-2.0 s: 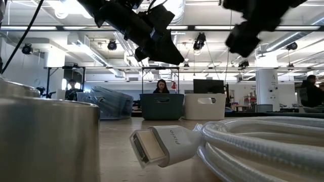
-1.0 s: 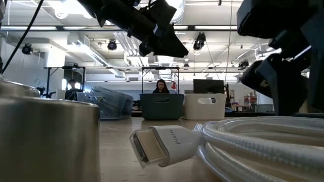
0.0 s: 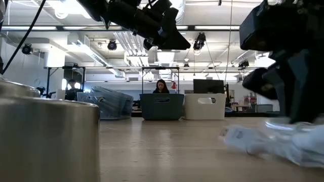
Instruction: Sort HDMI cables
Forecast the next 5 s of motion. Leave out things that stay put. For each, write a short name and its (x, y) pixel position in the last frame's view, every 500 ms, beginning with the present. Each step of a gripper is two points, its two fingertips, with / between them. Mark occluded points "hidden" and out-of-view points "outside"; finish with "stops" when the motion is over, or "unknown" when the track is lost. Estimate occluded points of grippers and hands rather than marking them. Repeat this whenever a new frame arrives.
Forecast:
coiled white HDMI cable: (289, 142) (223, 61) (201, 60) (196, 92) (197, 99) (197, 102) stops
robot's left gripper: (183, 47)/(187, 46) (184, 46)/(187, 44) (184, 46)/(187, 45) (182, 52)/(185, 51) (178, 60)/(181, 59) (178, 61)/(181, 59) (164, 46)/(167, 44) (127, 37)/(129, 35) (107, 42)/(108, 39) (99, 42)/(100, 39) (99, 50)/(100, 47)
robot's right gripper: (292, 131)/(290, 131) (223, 43)/(223, 43) (205, 46)/(205, 45) (198, 79)/(198, 79) (199, 93)/(200, 92) (198, 83)/(200, 82) (219, 55)/(220, 55) (251, 39)/(249, 41) (255, 24)/(253, 26) (255, 30)/(253, 32) (254, 38)/(252, 40)

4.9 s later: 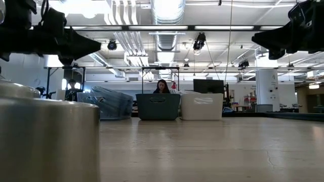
robot's left gripper: (99, 46)/(100, 44) (98, 62)/(99, 60) (97, 65)/(98, 64) (93, 43)/(92, 41) (82, 46)/(80, 43) (81, 49)/(78, 47) stops

